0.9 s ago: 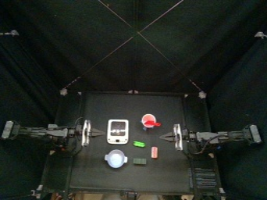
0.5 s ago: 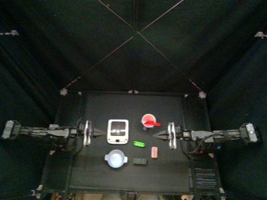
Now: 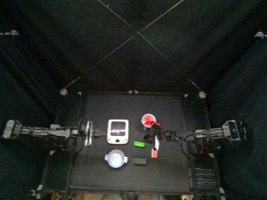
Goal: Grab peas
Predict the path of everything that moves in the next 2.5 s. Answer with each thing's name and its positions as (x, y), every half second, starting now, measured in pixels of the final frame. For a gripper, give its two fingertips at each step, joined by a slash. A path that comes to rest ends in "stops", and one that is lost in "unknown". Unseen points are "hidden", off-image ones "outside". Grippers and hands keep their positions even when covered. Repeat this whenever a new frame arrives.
robot's right gripper: (142, 139)/(142, 139) (142, 144)/(142, 144) (140, 146)/(141, 141) (139, 149)/(140, 140) stops

